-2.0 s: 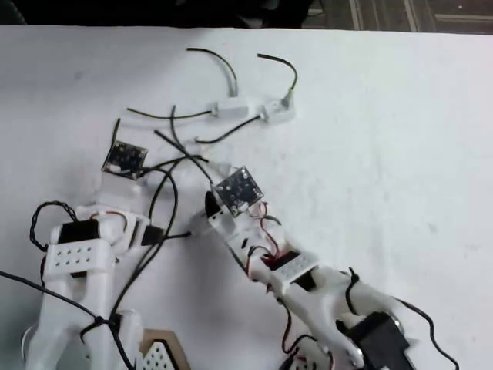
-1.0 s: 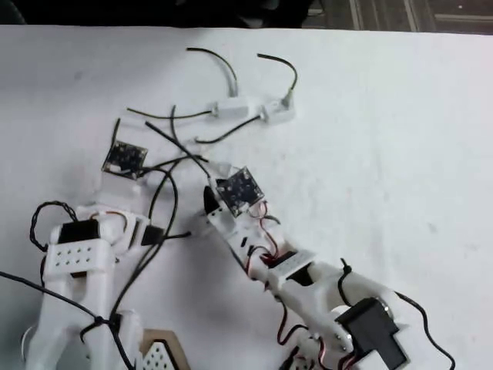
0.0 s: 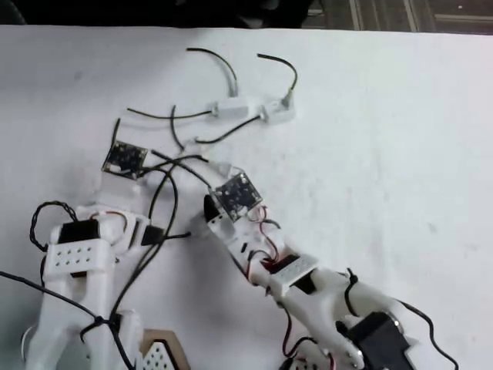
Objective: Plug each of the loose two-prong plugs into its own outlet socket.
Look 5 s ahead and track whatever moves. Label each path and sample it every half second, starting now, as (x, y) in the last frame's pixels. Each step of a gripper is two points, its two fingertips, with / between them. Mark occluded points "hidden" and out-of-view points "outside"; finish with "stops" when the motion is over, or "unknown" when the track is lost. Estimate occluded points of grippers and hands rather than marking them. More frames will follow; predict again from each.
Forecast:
white two-prong plug with black cord: (215, 201) (220, 210) hidden hidden hidden hidden hidden hidden hidden hidden hidden
right gripper: (207, 199)/(220, 193) (213, 210)/(226, 203) (212, 216)/(224, 207) (212, 217)/(225, 208) (213, 219)/(225, 209) (213, 221)/(225, 212) (211, 220)/(223, 211) (208, 228)/(220, 218) (207, 233)/(219, 223) (207, 231)/(220, 221) (206, 228)/(218, 218)

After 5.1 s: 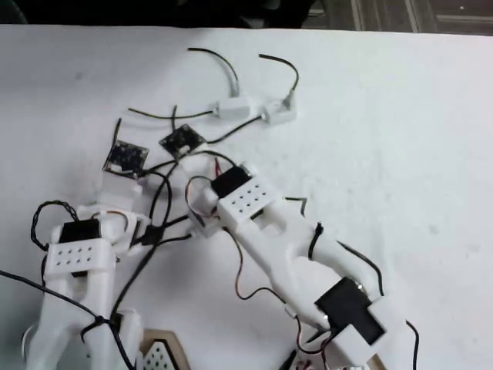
white outlet socket with black cord: (210, 227) (209, 223) (208, 219) (207, 219) (216, 210) (242, 178) (272, 132) (286, 130) (284, 143) stops
left gripper: (127, 216)/(153, 227) (127, 216)/(153, 227) (127, 216)/(153, 227) (127, 216)/(153, 227) (119, 215)/(146, 224) (108, 214)/(136, 221) (108, 214)/(136, 221) (106, 212)/(135, 219) (83, 204)/(110, 214) (78, 200)/(99, 218) (94, 196)/(111, 215)
right gripper: (206, 227)/(218, 217) (206, 223)/(218, 213) (208, 216)/(220, 207) (208, 216)/(220, 207) (217, 207)/(230, 198) (243, 175)/(257, 168) (275, 128)/(290, 125) (286, 126)/(302, 122) (272, 172)/(290, 165) (263, 211)/(282, 203) (263, 218)/(281, 210)

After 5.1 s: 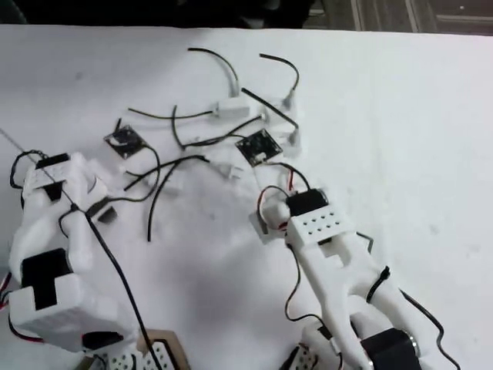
white outlet socket with black cord: (106, 203) (100, 179) hidden (186, 240) (186, 240) (186, 240) (196, 249) (205, 258) (191, 248) (176, 239) (168, 226)
left gripper: (98, 195)/(113, 214) (93, 173)/(107, 190) (141, 205)/(156, 220) (148, 210)/(164, 227) (149, 216)/(166, 233) (153, 217)/(171, 234) (174, 227)/(191, 248) (191, 239)/(205, 260) (179, 234)/(194, 255) (168, 229)/(183, 249) (160, 218)/(175, 236)
right gripper: (263, 219)/(281, 210) (265, 218)/(283, 210) (308, 200)/(328, 197) (320, 198)/(340, 196) (319, 198)/(339, 196) (319, 198)/(339, 196) (320, 195)/(340, 193) (324, 191)/(344, 189) (327, 192)/(347, 190) (331, 192)/(351, 190) (331, 192)/(351, 190)

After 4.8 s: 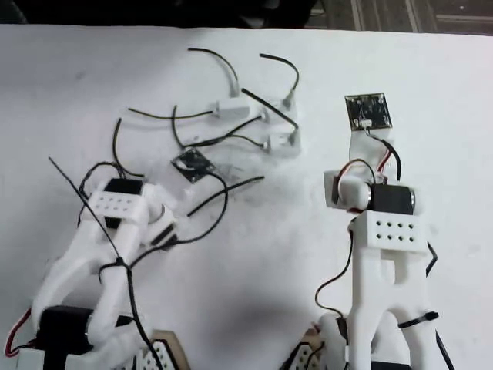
white outlet socket with black cord: (169, 232) (166, 217) (163, 217) (166, 225) (165, 224) (162, 217) (165, 215) (193, 230) (195, 241) (191, 241) (188, 239)
white two-prong plug with black cord: (191, 146) (191, 146) hidden (171, 144) (173, 143) (173, 142) (175, 141) stops
left gripper: (161, 224)/(176, 242) (159, 210)/(173, 227) (142, 203)/(156, 219) (134, 184)/(150, 204) (151, 206)/(170, 228) (156, 205)/(175, 230) (158, 204)/(174, 229) (186, 221)/(202, 248) (190, 224)/(205, 253) (177, 212)/(194, 238) (157, 205)/(176, 231)

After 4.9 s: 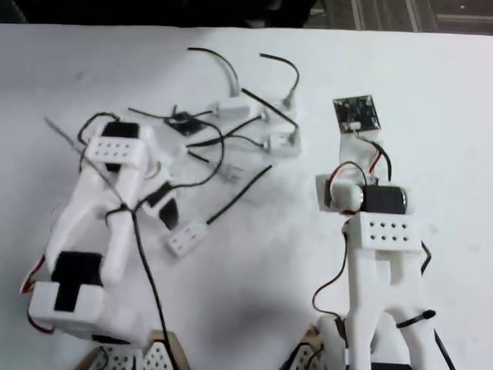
white outlet socket with black cord: (187, 238) (192, 241) (185, 235) (165, 225) (153, 224) (153, 224) (157, 235) (158, 238) (158, 238) (191, 241) (194, 245)
left gripper: (154, 200)/(174, 225) (170, 224)/(185, 253) (170, 228)/(183, 258) (153, 218)/(169, 247) (145, 218)/(163, 242) (128, 204)/(147, 225) (136, 216)/(155, 240) (139, 219)/(159, 243) (148, 222)/(163, 250) (183, 229)/(196, 256) (188, 233)/(204, 260)
right gripper: (324, 195)/(344, 193) (323, 195)/(343, 193) (322, 196)/(342, 193) (318, 197)/(338, 194) (311, 198)/(331, 194) stops

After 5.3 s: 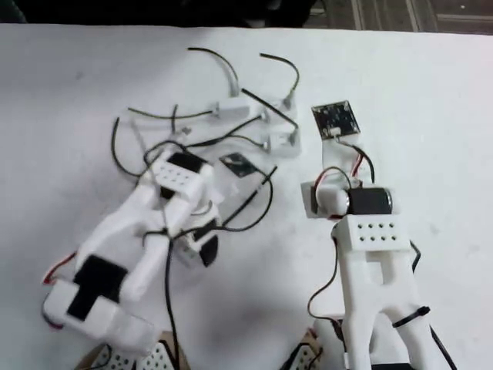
white two-prong plug with black cord: (176, 140) (176, 140) (176, 140) (176, 140) (176, 140) (176, 140) (177, 141) (179, 148) (182, 163) (177, 155) (173, 150)
left gripper: (192, 235)/(209, 262) (152, 203)/(173, 223) (116, 230)/(139, 238) (116, 232)/(138, 241) stops
right gripper: (310, 200)/(330, 197) (305, 199)/(324, 194) (263, 188)/(280, 178) (231, 179)/(246, 168) (218, 174)/(233, 163) (214, 175)/(230, 164) (211, 180)/(226, 168) (215, 187)/(229, 176) (230, 214)/(241, 203) (227, 208)/(238, 197) (225, 203)/(236, 193)

